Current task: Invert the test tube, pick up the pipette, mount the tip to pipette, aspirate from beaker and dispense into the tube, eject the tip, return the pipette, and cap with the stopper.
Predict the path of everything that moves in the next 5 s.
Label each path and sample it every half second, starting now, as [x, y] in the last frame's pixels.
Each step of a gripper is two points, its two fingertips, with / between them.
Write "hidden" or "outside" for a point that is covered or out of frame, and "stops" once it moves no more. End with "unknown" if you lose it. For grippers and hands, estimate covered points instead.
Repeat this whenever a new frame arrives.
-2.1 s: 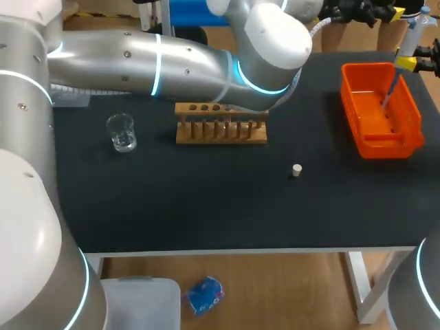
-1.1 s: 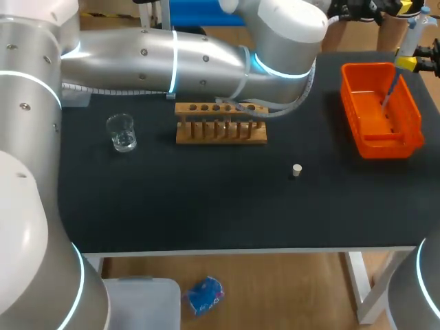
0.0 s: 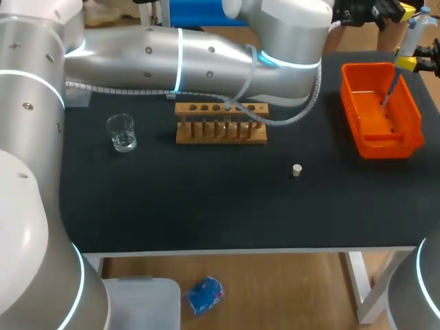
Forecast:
clear pipette tip: [385, 102] [385, 102] [385, 102] [385, 103] [385, 104] [385, 106] [374, 112] hidden hidden hidden hidden
robot's left gripper: [415, 10]/[415, 10] [417, 12]/[417, 12] [420, 16]/[420, 16] [417, 15]/[417, 15] [418, 18]/[418, 18] [417, 19]/[417, 19] [416, 20]/[416, 20] [416, 22]/[416, 22] [421, 8]/[421, 8] outside [366, 6]/[384, 28]

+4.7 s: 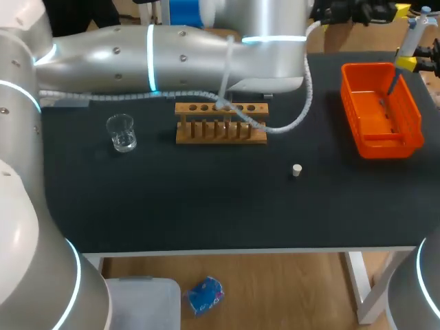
white and blue pipette: [409, 47] [409, 47] [404, 47] [383, 50] [358, 58] [347, 66] [327, 77] [297, 89] [275, 98] [264, 102] [253, 101]
robot's left gripper: outside/[408, 7] [356, 6]/[376, 30] [354, 7]/[375, 30] [317, 17]/[338, 41] [274, 32]/[294, 56] [263, 32]/[281, 56] [246, 37]/[262, 63] [222, 52]/[234, 78] [211, 55]/[222, 81] [216, 57]/[228, 83] [221, 63]/[232, 89]
robot's right gripper: [395, 59]/[393, 52] [395, 59]/[393, 52] [394, 59]/[393, 52] [372, 60]/[370, 53] [337, 76]/[335, 69] [337, 77]/[335, 69] [315, 93]/[313, 85] [276, 108]/[274, 100] [258, 115]/[256, 107] [254, 119]/[251, 112] [240, 117]/[238, 109]

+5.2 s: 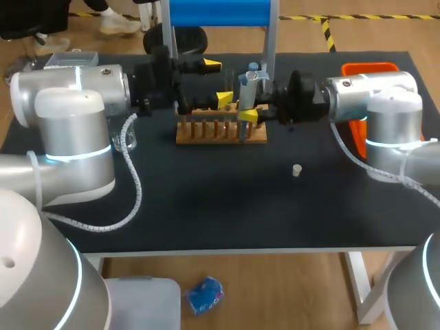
white and blue pipette: [248, 99] [238, 95] [228, 91] [226, 91] [226, 91] [226, 92] [226, 92] [219, 80] [208, 62] [196, 44] [197, 38]
robot's left gripper: [222, 67]/[232, 92] [225, 71]/[236, 96] [227, 71]/[238, 96] [229, 75]/[236, 93] [230, 78]/[235, 90] [230, 79]/[234, 88] [230, 79]/[233, 87] [223, 70]/[226, 77] [203, 47]/[209, 52] [193, 25]/[199, 28] [199, 19]/[207, 22]
robot's right gripper: [237, 114]/[234, 106] [225, 109]/[223, 102] [216, 106]/[213, 99] [215, 107]/[212, 99] [215, 107]/[212, 99] [215, 107]/[213, 99] [215, 108]/[212, 100] [228, 117]/[220, 93] [258, 104]/[253, 79] [273, 84]/[274, 62] [272, 80]/[273, 58]

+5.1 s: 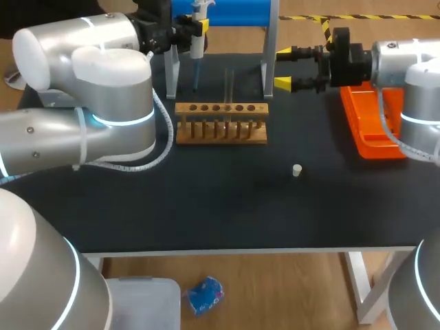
robot's left gripper: [200, 19]/[207, 22] [191, 17]/[198, 19] [183, 10]/[192, 11] [179, 6]/[188, 6] [179, 7]/[187, 7] [177, 6]/[186, 7] [175, 5]/[184, 5] [175, 3]/[184, 4] [175, 3]/[184, 4] [176, 8]/[185, 9] [177, 11]/[186, 12]
robot's right gripper: [272, 80]/[273, 58] [266, 69]/[271, 47] [257, 58]/[264, 37] [249, 49]/[258, 30] [238, 45]/[247, 26] [234, 43]/[244, 25] stops

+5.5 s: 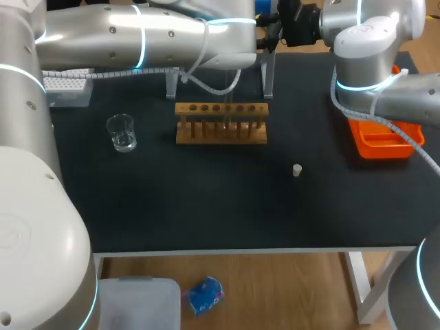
robot's left gripper: [178, 13]/[187, 13] [178, 16]/[187, 16] [175, 16]/[189, 17] [170, 16]/[201, 16] [172, 23]/[204, 23] [177, 26]/[208, 35] [185, 33]/[210, 52] [186, 36]/[204, 58] [199, 52]/[211, 75] [207, 54]/[213, 74] [208, 50]/[213, 69]
robot's right gripper: [234, 43]/[244, 25] [234, 43]/[244, 25] [234, 43]/[244, 25] [234, 43]/[244, 25] [234, 43]/[244, 25] [237, 45]/[245, 24] [256, 51]/[259, 30] [256, 53]/[260, 31] [277, 68]/[281, 46] [284, 81]/[287, 56] [290, 87]/[292, 63]

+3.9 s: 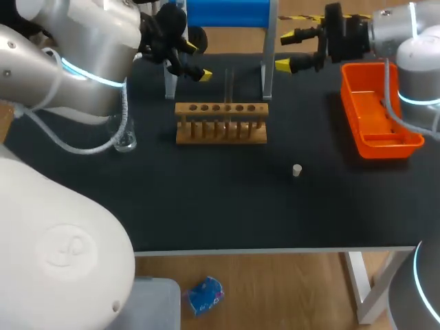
robot's left gripper: [195, 51]/[209, 73] [207, 54]/[214, 75] [208, 51]/[212, 69] [209, 54]/[216, 73] [214, 57]/[220, 78] stops
robot's right gripper: [272, 64]/[276, 42] [284, 81]/[287, 56] [286, 85]/[289, 61] [302, 97]/[305, 73] [309, 117]/[312, 93] [309, 120]/[312, 96] [310, 156]/[315, 132] [309, 174]/[317, 150] [309, 177]/[317, 153] [304, 174]/[310, 158] [297, 170]/[301, 160]

